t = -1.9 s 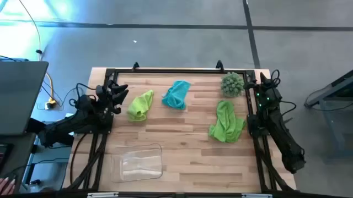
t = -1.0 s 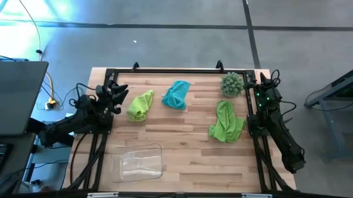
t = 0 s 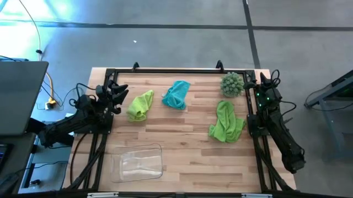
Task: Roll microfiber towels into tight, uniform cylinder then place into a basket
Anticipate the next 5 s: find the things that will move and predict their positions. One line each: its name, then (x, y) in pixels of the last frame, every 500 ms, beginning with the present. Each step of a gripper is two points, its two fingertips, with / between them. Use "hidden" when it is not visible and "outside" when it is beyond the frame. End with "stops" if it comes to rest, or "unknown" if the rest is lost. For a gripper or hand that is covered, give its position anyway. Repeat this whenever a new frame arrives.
robot's right gripper: (253, 72)/(260, 73) (253, 72)/(260, 73) (253, 72)/(260, 73) (253, 72)/(260, 73) (253, 72)/(260, 73) (253, 72)/(260, 73) (253, 72)/(260, 73) (253, 72)/(260, 73) (254, 71)/(260, 72) (253, 68)/(259, 68) (247, 69)/(254, 65)

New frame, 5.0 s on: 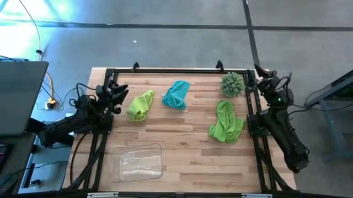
robot's right gripper: (247, 69)/(254, 65) (238, 73)/(243, 68) (227, 87)/(230, 81) (218, 99)/(220, 93) (215, 119)/(218, 114) (220, 130)/(225, 126) (224, 130)/(228, 126) (226, 128)/(227, 127) (231, 128)/(233, 126) stops

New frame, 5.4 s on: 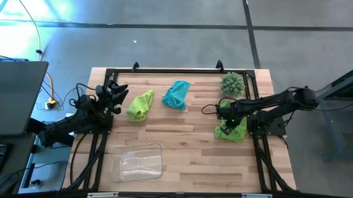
green microfiber towel: (231, 123) (225, 123) (218, 123) (210, 129) (207, 131) (206, 131) (204, 129) (201, 127) (200, 123) (198, 124) (197, 125)
robot's left gripper: (128, 86)/(129, 90) (128, 86)/(129, 90) (128, 86)/(129, 90) (128, 86)/(129, 90) (128, 86)/(127, 89) (128, 88)/(127, 91) (130, 98)/(127, 101) (133, 97)/(131, 101) (145, 97)/(145, 103) (168, 108)/(168, 115) (182, 110)/(182, 117)
robot's right gripper: (229, 126)/(230, 126) (214, 115)/(214, 115) (202, 117)/(202, 117) (197, 131)/(197, 131) (197, 134)/(197, 134) (193, 130)/(193, 130) (191, 125)/(191, 125) (189, 114)/(189, 114) (187, 108)/(187, 108) (186, 114)/(186, 114) (186, 115)/(186, 115)

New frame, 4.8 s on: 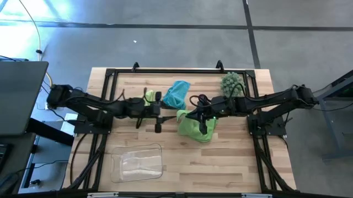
green microfiber towel: (197, 125) (197, 125) (197, 125) (197, 125) (193, 127) (191, 128) (190, 128) (189, 127) (186, 119) (188, 114) (190, 109)
robot's left gripper: (177, 110)/(177, 117) (184, 106)/(185, 113) (180, 108)/(182, 113) (180, 111)/(180, 112) (175, 122)/(175, 122) (172, 120)/(172, 120) (170, 119)/(170, 119) (170, 117)/(170, 117) (170, 104)/(170, 104) (173, 99)/(173, 99) (171, 93)/(171, 93)
robot's right gripper: (186, 115)/(186, 115) (186, 115)/(186, 115) (186, 115)/(186, 115) (187, 116)/(187, 116) (193, 121)/(193, 121) (193, 127)/(194, 124) (193, 127)/(193, 124) (194, 126)/(194, 125) (198, 115)/(198, 115) (206, 99)/(206, 99) (214, 90)/(214, 90)

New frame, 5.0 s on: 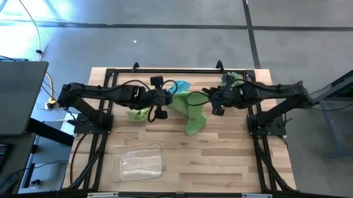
green microfiber towel: (190, 109) (189, 91) (187, 96) (192, 84) (184, 108) (190, 135) (190, 141) stops
robot's left gripper: (171, 93)/(171, 93) (170, 75)/(170, 75) (173, 82)/(173, 82) (175, 65)/(175, 65) (175, 125)/(175, 125) (175, 157)/(175, 158) (173, 148)/(173, 148) (174, 140)/(174, 140) (176, 134)/(176, 134) (169, 137)/(169, 137) (172, 135)/(172, 135)
robot's right gripper: (214, 90)/(214, 90) (217, 73)/(217, 73) (216, 78)/(216, 78) (222, 61)/(222, 61) (216, 115)/(216, 115) (219, 155)/(219, 155) (212, 149)/(212, 149) (208, 141)/(208, 141) (208, 136)/(208, 136) (207, 136)/(207, 136) (209, 134)/(209, 134)

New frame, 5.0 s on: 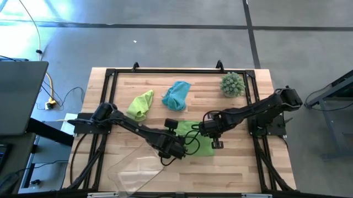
green microfiber towel: (190, 139) (191, 139) (191, 139) (189, 138) (189, 137) (188, 137) (188, 137) (190, 136) (194, 134) (197, 132) (196, 133)
robot's left gripper: (172, 135)/(172, 135) (174, 127)/(174, 128) (172, 128)/(172, 128) (167, 129)/(167, 130) (165, 129)/(165, 129) (166, 126)/(166, 126) (167, 125)/(167, 125) (164, 123)/(165, 128) (166, 134)/(166, 139) (176, 137)/(175, 141) (177, 139)/(177, 142)
robot's right gripper: (209, 134)/(209, 134) (215, 131)/(215, 131) (210, 131)/(210, 131) (210, 129)/(210, 129) (208, 127)/(208, 127) (208, 125)/(208, 124) (209, 129)/(210, 125) (207, 136)/(208, 132) (210, 128)/(211, 124) (216, 124)/(217, 120) (217, 125)/(218, 121)

